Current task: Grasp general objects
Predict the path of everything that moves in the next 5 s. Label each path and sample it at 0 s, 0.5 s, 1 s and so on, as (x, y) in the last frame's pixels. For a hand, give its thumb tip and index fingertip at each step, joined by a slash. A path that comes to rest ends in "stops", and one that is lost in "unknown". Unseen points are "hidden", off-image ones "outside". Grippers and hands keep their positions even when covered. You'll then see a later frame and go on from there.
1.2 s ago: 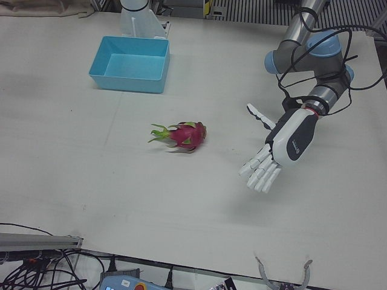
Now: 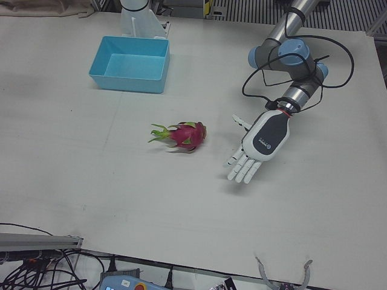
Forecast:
white five-fingered robot hand: (234, 116)/(224, 166) (224, 113)/(215, 161) (215, 110)/(205, 157) (204, 106)/(195, 153) (188, 100)/(181, 149) (187, 104)/(180, 153) (185, 109)/(178, 157) (183, 111)/(178, 156) (180, 113)/(178, 153) (179, 115)/(178, 151) (183, 120)/(178, 149)

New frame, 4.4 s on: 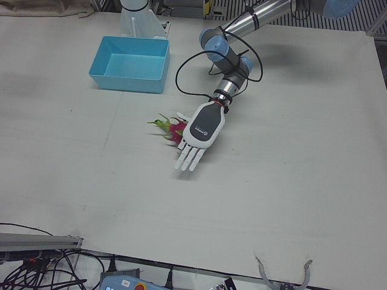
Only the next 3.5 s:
pink dragon fruit: (179, 130) (180, 130) (178, 127) (164, 108) (150, 89) (137, 70) (135, 63) (138, 59)
white five-fingered robot hand: (178, 114)/(178, 152) (182, 118)/(178, 149) (184, 119)/(175, 144) (172, 102)/(156, 127) (158, 85)/(140, 111) (145, 68)/(123, 94) (142, 52)/(119, 81) (143, 37)/(119, 69)

